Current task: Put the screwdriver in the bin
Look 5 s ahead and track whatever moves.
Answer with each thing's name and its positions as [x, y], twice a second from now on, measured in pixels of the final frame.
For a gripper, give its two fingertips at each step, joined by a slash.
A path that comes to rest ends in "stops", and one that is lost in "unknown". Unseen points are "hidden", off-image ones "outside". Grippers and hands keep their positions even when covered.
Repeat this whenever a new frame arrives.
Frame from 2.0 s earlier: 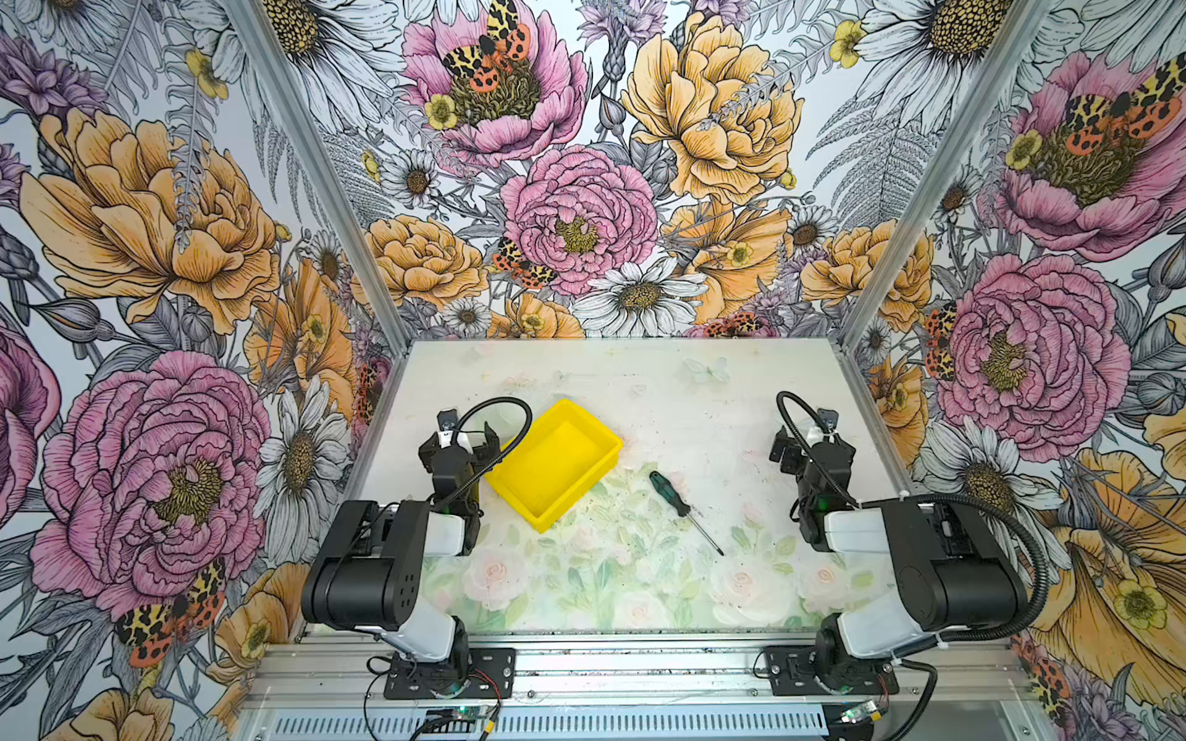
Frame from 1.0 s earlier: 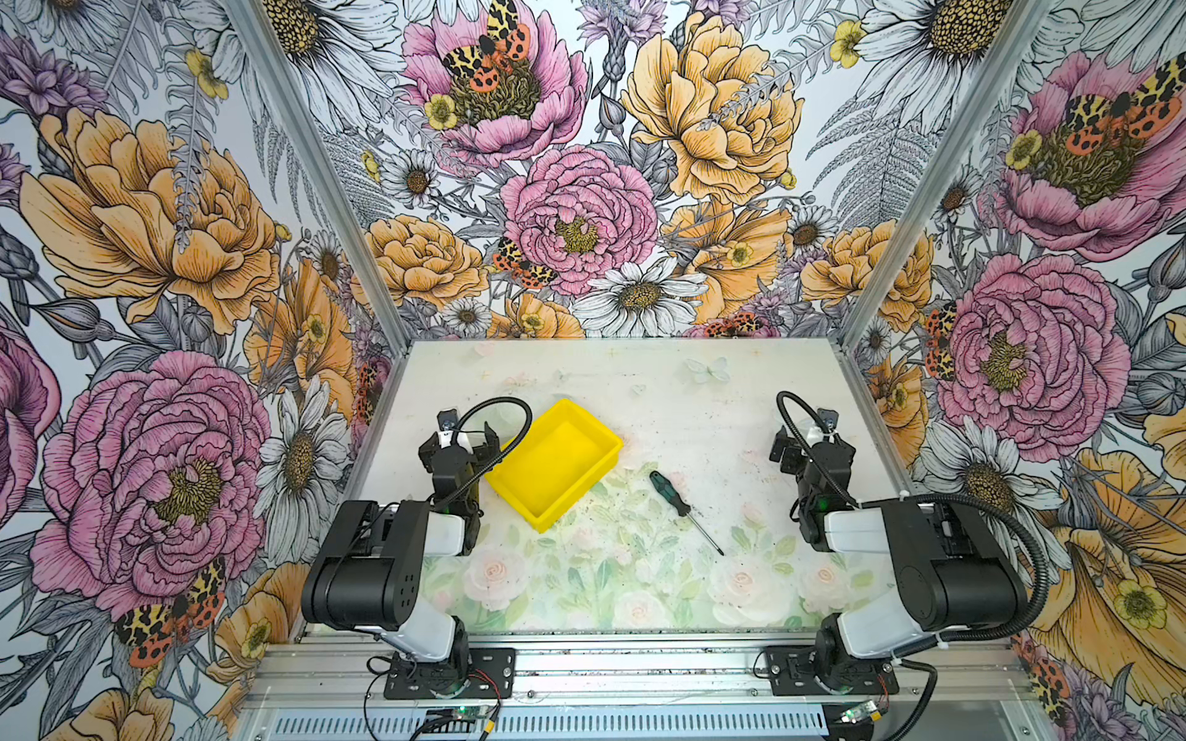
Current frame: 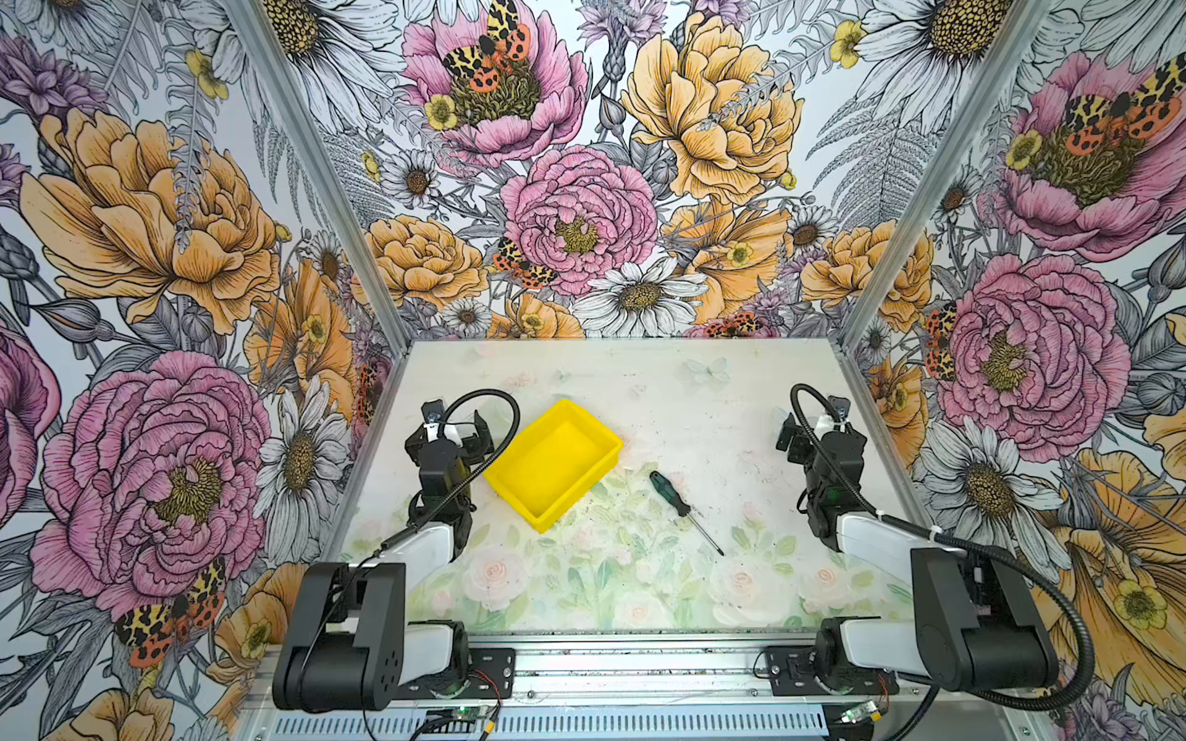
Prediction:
green-handled screwdriver: [684, 509] [684, 509] [684, 509] [684, 509] [684, 509] [684, 509] [684, 509] [685, 504] [663, 468] [630, 423] [612, 389]
left gripper: [430, 426]/[480, 417] [430, 415]/[467, 408] [500, 439]/[521, 459] [528, 445]/[544, 470] [536, 448]/[550, 474] [532, 450]/[547, 474] [524, 446]/[539, 469] [517, 445]/[532, 467] [511, 445]/[527, 468] stops
right gripper: [788, 421]/[832, 421] [788, 421]/[799, 395] [739, 467]/[741, 441] [696, 487]/[690, 459] [669, 504]/[660, 476] [665, 504]/[678, 489] [667, 502]/[680, 491] [670, 496]/[683, 487] [658, 465]/[669, 454] [640, 435]/[647, 421] [634, 422]/[637, 402]

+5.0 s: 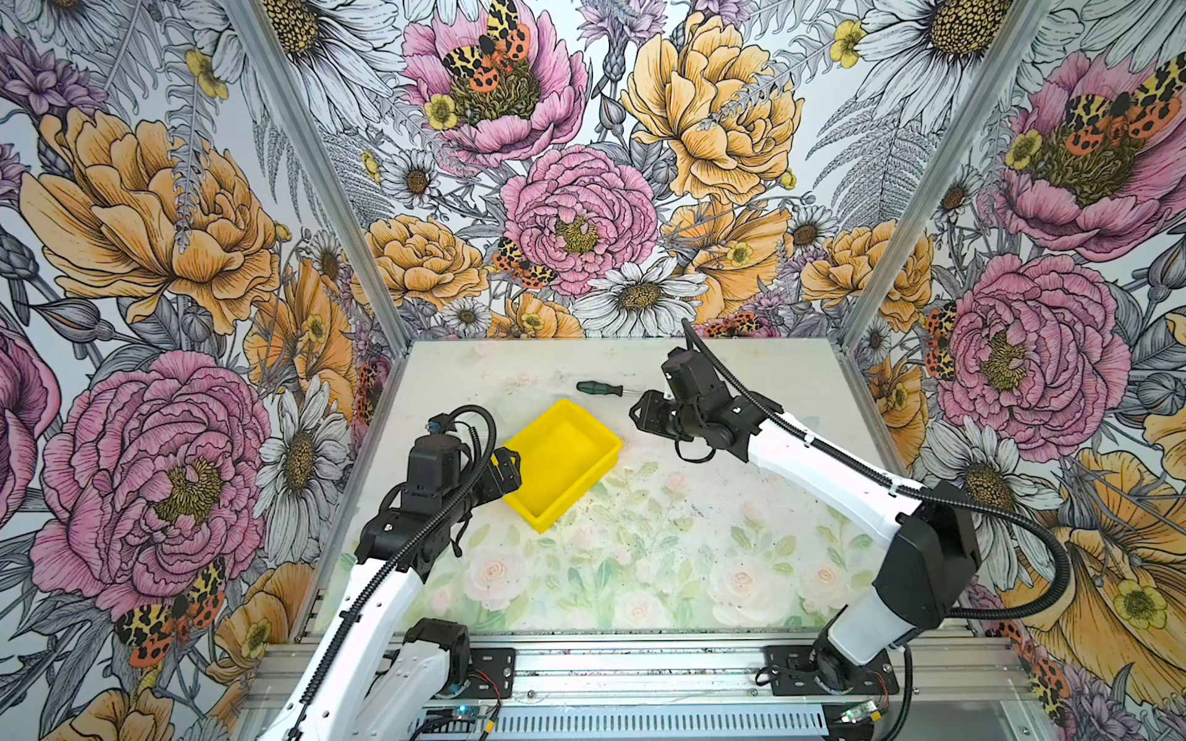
green-handled screwdriver: [612, 389] [619, 398] [628, 404] [632, 411] [634, 416] [638, 419] [650, 417] [623, 416] [545, 446] [545, 456] [532, 456]
right gripper: [634, 422]/[637, 402] [619, 383]/[623, 365] [610, 385]/[621, 371] [610, 393]/[639, 402] [614, 402]/[650, 422] [629, 412]/[650, 424] [644, 412]/[656, 419] [618, 410]/[629, 417] [541, 439]/[552, 446] [539, 448]/[552, 456] [526, 443]/[558, 456]

